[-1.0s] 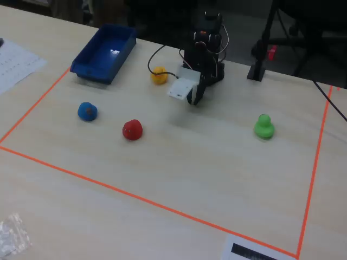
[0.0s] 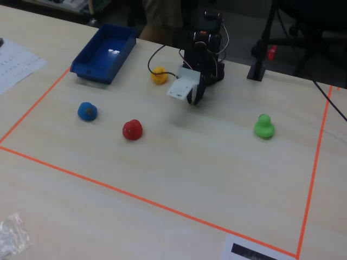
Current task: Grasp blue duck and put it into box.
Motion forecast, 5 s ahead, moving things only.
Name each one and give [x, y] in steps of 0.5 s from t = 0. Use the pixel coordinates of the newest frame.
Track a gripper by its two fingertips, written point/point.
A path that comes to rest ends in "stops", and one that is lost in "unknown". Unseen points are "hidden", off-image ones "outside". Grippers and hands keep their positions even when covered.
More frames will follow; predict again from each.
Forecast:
blue duck: [87, 112] [87, 112] [87, 112] [87, 112] [87, 112] [87, 112] [87, 112] [87, 112] [87, 112] [88, 107] [80, 82]
gripper: [191, 105]/[192, 105] [191, 105]/[192, 105] [191, 105]/[192, 105] [185, 103]/[185, 103] [120, 57]/[128, 65] [78, 54]/[81, 65] [76, 81]/[77, 94] [74, 92]/[75, 105] [77, 100]/[78, 113] [81, 104]/[81, 106] [80, 96]/[80, 98]

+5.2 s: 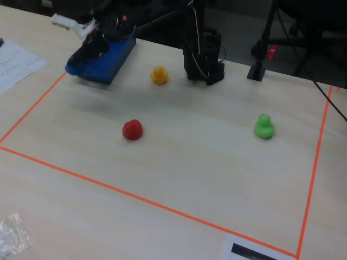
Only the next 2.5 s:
blue duck: [75, 66] [101, 34] [111, 46] [112, 54] stops
gripper: [68, 64]/[67, 65] [94, 29]/[93, 31] [105, 39]/[104, 41] [91, 35]/[88, 39] [128, 76]/[128, 76] [187, 109]/[187, 109]

